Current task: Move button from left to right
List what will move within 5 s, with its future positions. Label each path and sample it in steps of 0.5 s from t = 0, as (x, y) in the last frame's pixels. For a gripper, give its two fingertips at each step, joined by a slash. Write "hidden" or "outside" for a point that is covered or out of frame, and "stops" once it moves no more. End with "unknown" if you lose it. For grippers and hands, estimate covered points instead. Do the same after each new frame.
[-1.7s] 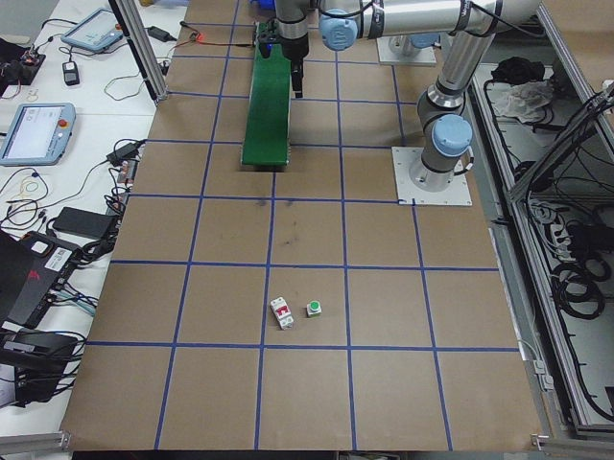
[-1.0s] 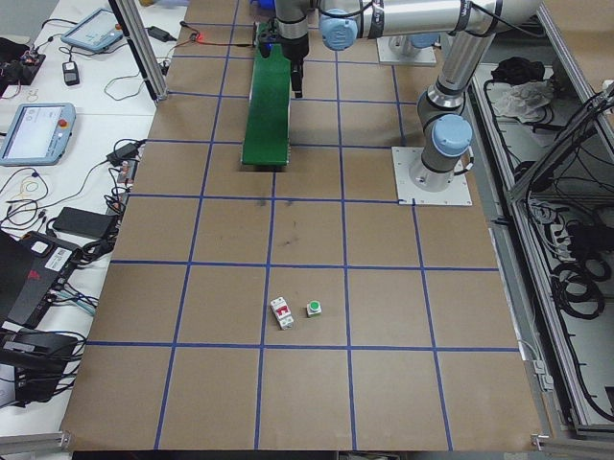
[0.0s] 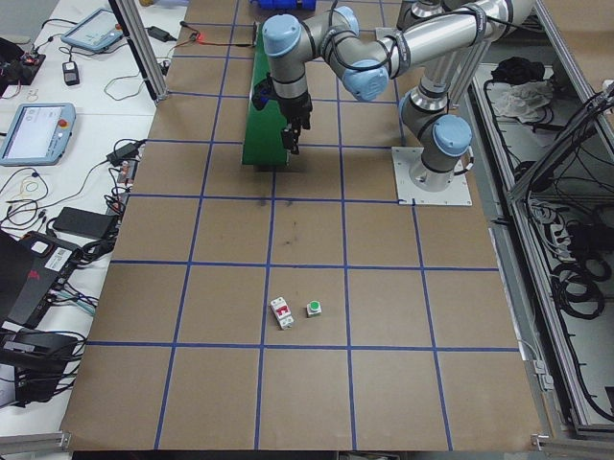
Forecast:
green push button: (314, 309) (314, 309) (314, 309) (314, 309) (314, 309) (314, 309) (315, 308) (316, 307) (316, 303) (310, 276) (304, 249)
robot's left gripper: (295, 148)/(305, 126) (294, 209)/(312, 186) (288, 262)/(309, 239) (294, 281)/(314, 258) (308, 308)/(324, 281) (308, 314)/(324, 287) (306, 311)/(320, 286) (312, 303)/(314, 298) (313, 303)/(313, 302) (315, 299)/(315, 299) (314, 272)/(314, 272)

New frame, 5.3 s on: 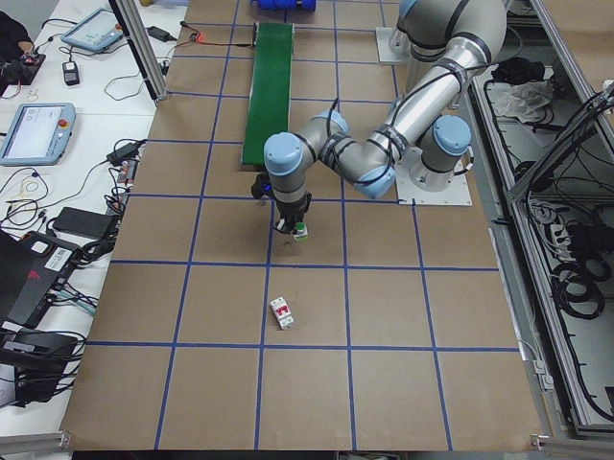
green push button: (300, 231) (286, 186) (271, 141) (269, 131) (270, 131) (270, 131) (270, 130) (268, 131) stops
robot's left gripper: (296, 227)/(296, 227) (272, 159)/(272, 159) (266, 131)/(266, 131) (266, 128)/(266, 128) (267, 126)/(267, 126) (267, 127)/(267, 127) (267, 127)/(267, 127) (268, 131)/(268, 131) (262, 129)/(265, 127) (253, 133)/(272, 120) (255, 131)/(273, 118)

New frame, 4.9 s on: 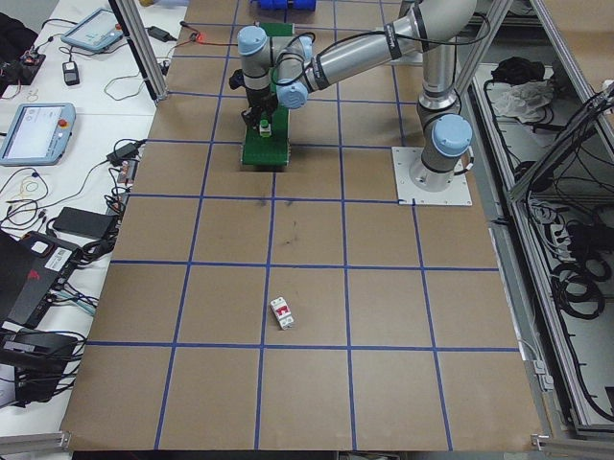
green push button: (265, 128) (267, 119) (267, 109) (268, 100) (269, 92) (269, 83) (270, 76) (271, 68) (272, 61) (272, 55) hidden
robot's left gripper: (254, 132)/(272, 118) (269, 121)/(287, 105) (275, 101)/(282, 82) (280, 64)/(281, 43) (268, 60)/(269, 41) (258, 74)/(260, 55) (257, 76)/(259, 57) (257, 78)/(258, 59) (258, 79)/(259, 60) (262, 73)/(263, 55) (271, 79)/(271, 61)
robot's right gripper: (290, 7)/outside (293, 9)/outside (293, 14)/(288, 2) (283, 20)/(276, 8) (281, 32)/(277, 20) (278, 30)/(278, 20) (273, 39)/(274, 35) (267, 42)/(268, 40) (264, 43)/(266, 43) (264, 45)/(266, 45) (271, 52)/(272, 50)

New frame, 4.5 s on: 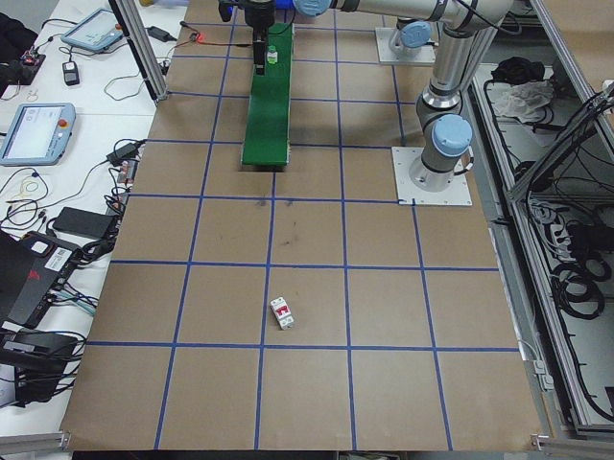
robot's left gripper: (261, 73)/(262, 55) (271, 79)/(271, 60) (277, 83)/(277, 65) (280, 84)/(280, 65) (280, 84)/(280, 65) (280, 84)/(280, 66) (280, 85)/(280, 66) (280, 85)/(280, 67) (280, 86)/(280, 67) (277, 102)/(275, 83) (279, 101)/(273, 81)
robot's right gripper: (264, 45)/(266, 45) (270, 51)/(271, 49) (278, 47)/(278, 47) (276, 41)/(276, 41) (270, 13)/(270, 13) outside outside outside outside outside outside

